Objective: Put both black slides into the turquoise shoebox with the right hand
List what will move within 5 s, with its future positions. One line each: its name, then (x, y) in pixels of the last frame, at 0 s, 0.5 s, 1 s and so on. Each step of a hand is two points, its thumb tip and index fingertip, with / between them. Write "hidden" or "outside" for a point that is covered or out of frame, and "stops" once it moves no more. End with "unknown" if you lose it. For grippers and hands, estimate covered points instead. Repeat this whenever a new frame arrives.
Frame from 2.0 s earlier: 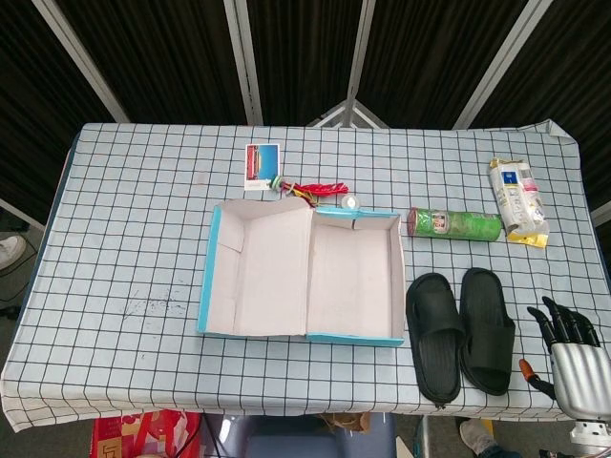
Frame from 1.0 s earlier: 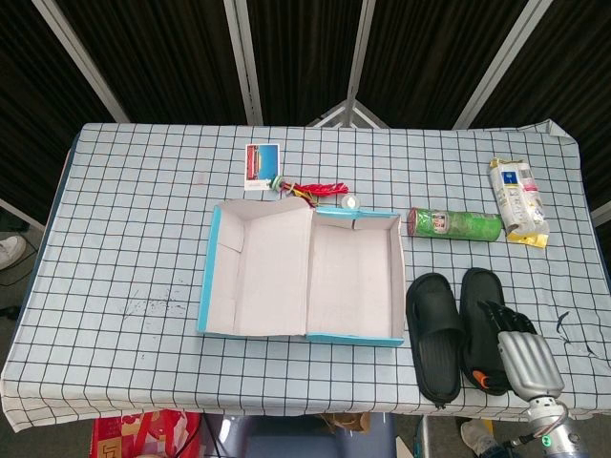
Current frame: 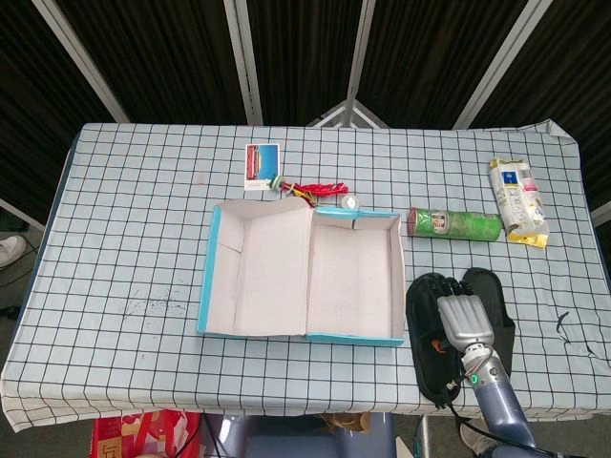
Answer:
black slide sandal: (435, 337) (435, 337) (434, 335) (429, 339) (441, 337) (453, 323) (445, 306) (394, 280) (361, 274) (345, 274) (336, 279)
right robot hand: (433, 342)/(430, 281) (426, 337)/(416, 275) (425, 330)/(414, 271) (420, 323)/(413, 283) (432, 311)/(423, 281) (445, 296)/(438, 262) (443, 277)/(439, 241) (397, 243)/(406, 212) (360, 235)/(381, 215) (343, 239)/(364, 219) (335, 247)/(353, 229)

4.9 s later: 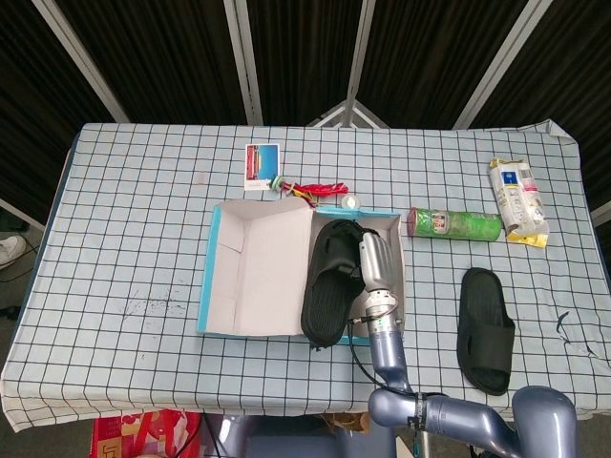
right robot hand: (334, 248)/(353, 230) (337, 244)/(353, 225) (335, 250)/(348, 231) (339, 254)/(345, 234) (341, 250)/(344, 229) (340, 253)/(342, 231) (327, 270)/(333, 230) (326, 276)/(330, 225) (361, 263)/(368, 210) (459, 265)/(477, 203) (493, 336)/(505, 270)

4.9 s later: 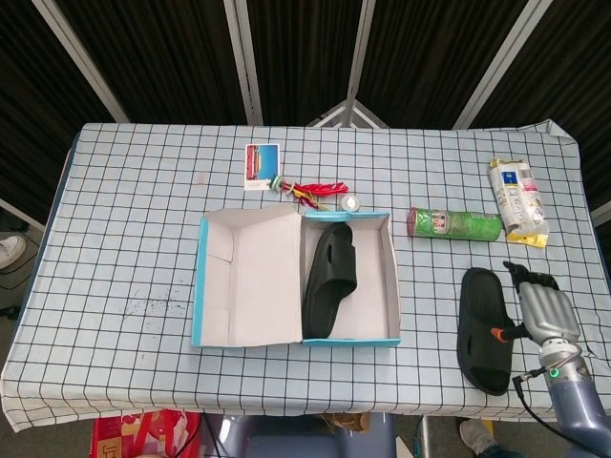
black slide sandal: (487, 331) (487, 331) (487, 331) (483, 331) (485, 322) (482, 298) (451, 258) (371, 261) (361, 280) (353, 286) (350, 281)
right robot hand: (492, 330)/(504, 263) (496, 362)/(510, 299) (496, 379)/(504, 320) (490, 373)/(499, 319) (492, 363)/(505, 316) (490, 341)/(506, 297) (457, 305)/(476, 257) (377, 302)/(396, 258) (365, 318)/(385, 277) (358, 321)/(378, 282) (354, 315)/(374, 278)

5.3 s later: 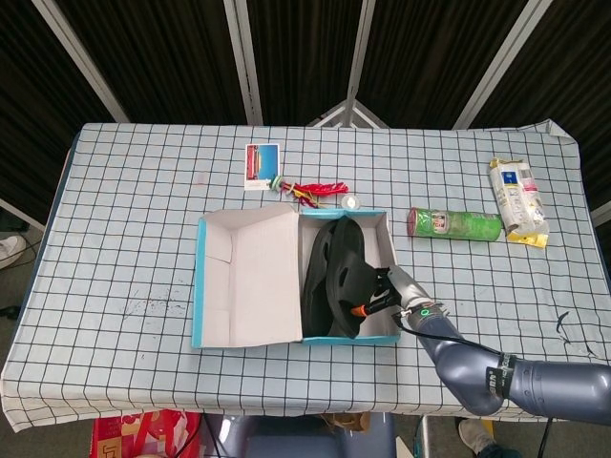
black slide sandal: (327, 278) (330, 277) (333, 277) (334, 278) (330, 280) (327, 281) (327, 281) (326, 278) (332, 265) (334, 265) (324, 269)
black slide sandal: (349, 278) (355, 277) (360, 277) (362, 278) (356, 280) (353, 280) (356, 281) (354, 277) (360, 264) (362, 265) (352, 268)
turquoise shoebox: (296, 278) (300, 277) (304, 277) (306, 277) (300, 280) (297, 281) (299, 281) (298, 278) (304, 262) (307, 261) (295, 267)
right robot hand: (352, 311)/(372, 275) (355, 312)/(375, 277) (361, 315)/(378, 278) (364, 318)/(379, 280) (359, 320)/(372, 281) (354, 319)/(366, 281) (357, 318)/(368, 280) (358, 315)/(369, 275) (362, 302)/(378, 257) (363, 304)/(381, 255) (355, 309)/(372, 257)

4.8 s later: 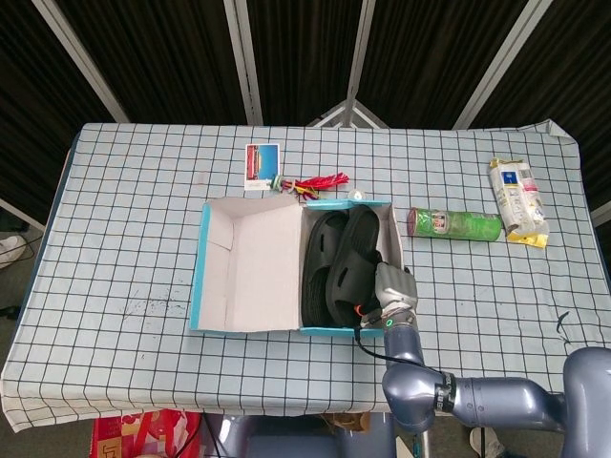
black slide sandal: (326, 268) (321, 271) (324, 271) (324, 271) (324, 271) (324, 271) (324, 271) (324, 272) (323, 275) (317, 274) (314, 274)
turquoise shoebox: (297, 266) (292, 268) (296, 269) (296, 270) (296, 271) (296, 271) (296, 271) (297, 272) (297, 274) (290, 277) (287, 279)
right robot hand: (356, 307)/(373, 257) (353, 312)/(369, 257) (359, 315)/(372, 258) (367, 311)/(382, 250) (378, 283)/(384, 245) (378, 243)/(371, 245) (363, 240)/(362, 234) (358, 250)/(360, 242) (352, 258)/(357, 243) (339, 268)/(352, 223) (384, 277)/(395, 224)

